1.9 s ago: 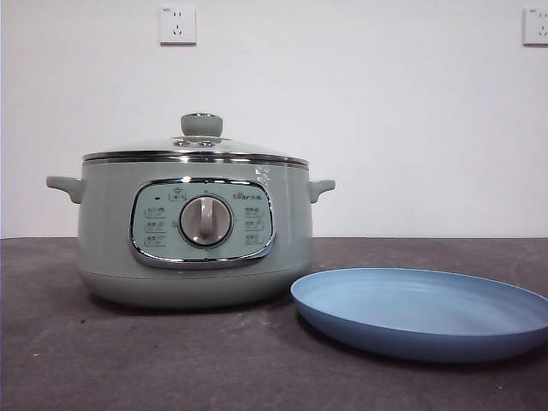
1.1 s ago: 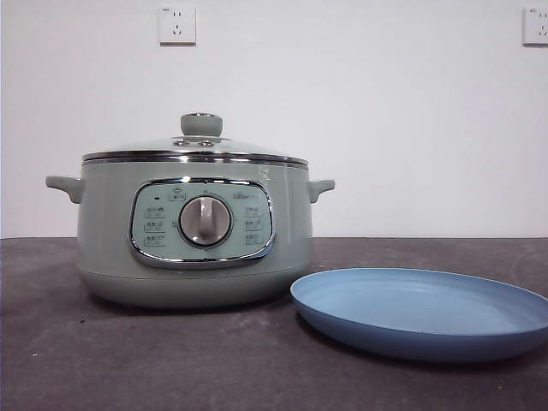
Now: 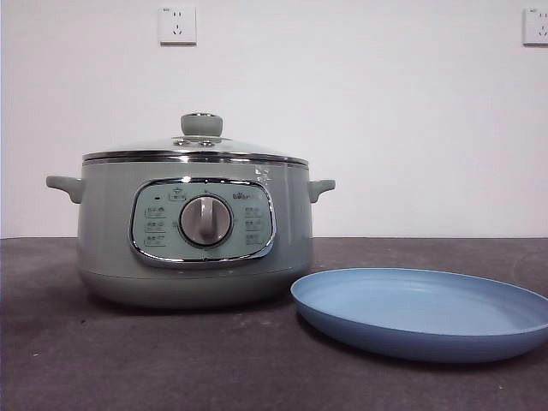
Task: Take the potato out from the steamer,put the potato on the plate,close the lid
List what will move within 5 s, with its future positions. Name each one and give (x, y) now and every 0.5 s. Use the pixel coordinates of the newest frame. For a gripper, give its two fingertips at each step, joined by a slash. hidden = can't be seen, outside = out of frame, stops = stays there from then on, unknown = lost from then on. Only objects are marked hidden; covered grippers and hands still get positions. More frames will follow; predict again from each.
glass lid with knob: (197, 146) (197, 146) (197, 146) (197, 146) (197, 146) (197, 146) (197, 146) (196, 142) (175, 89) (132, 18) hidden
left gripper: outside outside outside (142, 37)/(180, 0) (169, 93)/(214, 68) (183, 134)/(236, 121) (184, 134)/(225, 129) (184, 131)/(220, 128) (164, 70)/(198, 66) outside outside
right gripper: outside outside outside outside outside outside outside outside outside (416, 0)/(448, 20) (253, 0)/(318, 57)

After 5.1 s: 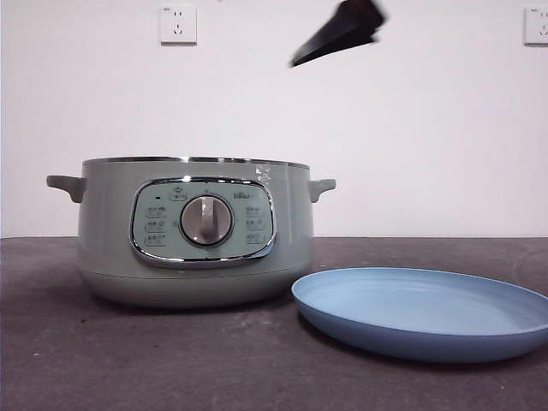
glass lid with knob: hidden hidden hidden hidden hidden hidden (90, 0) (148, 41) (184, 104) (196, 135) (198, 143)
orange-brown potato: hidden hidden hidden hidden (337, 77) (406, 189) (436, 267) (447, 288) stops
left gripper: outside outside outside outside outside outside outside (144, 25)/(186, 19) (169, 83)/(207, 79) (183, 121)/(219, 119) (186, 131)/(221, 129)
right gripper: (220, 0)/(291, 65) (163, 159)/(237, 173) (162, 217)/(224, 226) (207, 134)/(263, 142) (300, 69)/(366, 68) (364, 186)/(434, 176) (392, 258)/(461, 256) (389, 273)/(476, 281) (393, 102)/(474, 131) (438, 10)/(499, 31) (445, 0)/(503, 20)

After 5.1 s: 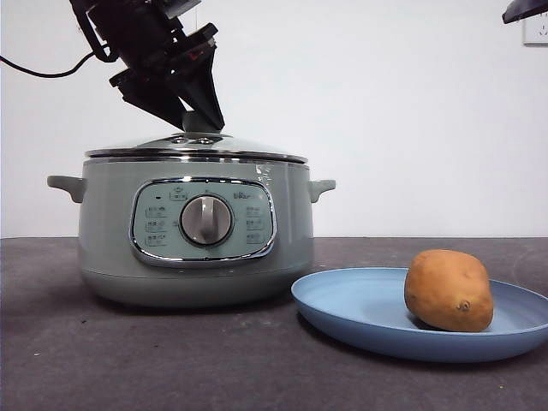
left gripper: (187, 132)/(221, 129) (190, 134)/(224, 132) (190, 133)/(227, 130) (182, 117)/(236, 101) (152, 39)/(204, 8) outside outside outside outside outside outside
right gripper: (445, 0)/(503, 21) (445, 0)/(503, 21) (447, 0)/(504, 22) (458, 0)/(509, 37) (459, 0)/(493, 54) (464, 5)/(488, 61) (471, 21)/(480, 38) (474, 27)/(476, 33) stops

